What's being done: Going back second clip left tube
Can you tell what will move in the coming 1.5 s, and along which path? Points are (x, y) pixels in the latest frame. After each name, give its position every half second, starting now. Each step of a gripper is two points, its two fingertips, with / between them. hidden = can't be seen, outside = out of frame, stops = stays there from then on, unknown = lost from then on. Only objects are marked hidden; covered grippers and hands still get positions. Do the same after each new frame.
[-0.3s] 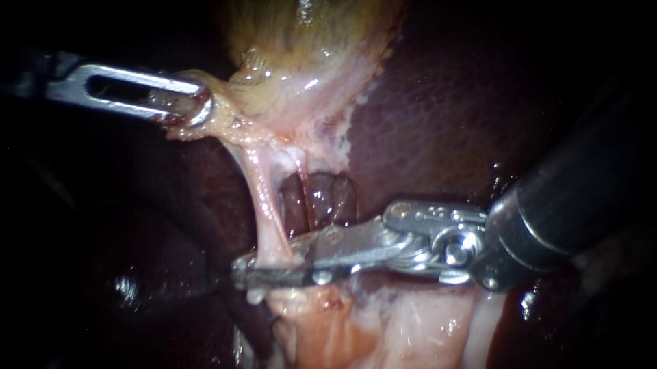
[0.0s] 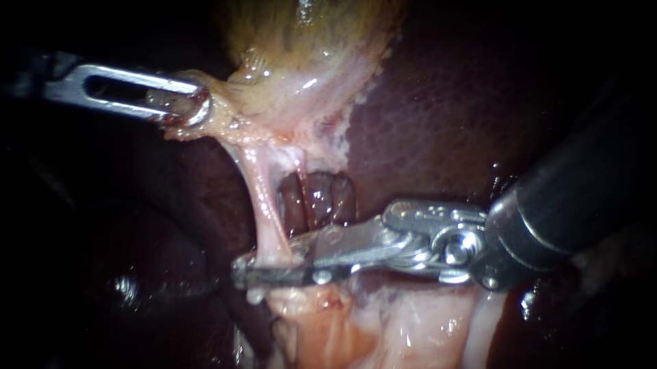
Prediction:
white surgical clip: (275, 270) (288, 242) (283, 241) (278, 241)
right gripper: (237, 263)/(236, 278) (263, 232)/(254, 289) (318, 207)/(312, 269) (373, 182)/(371, 250)

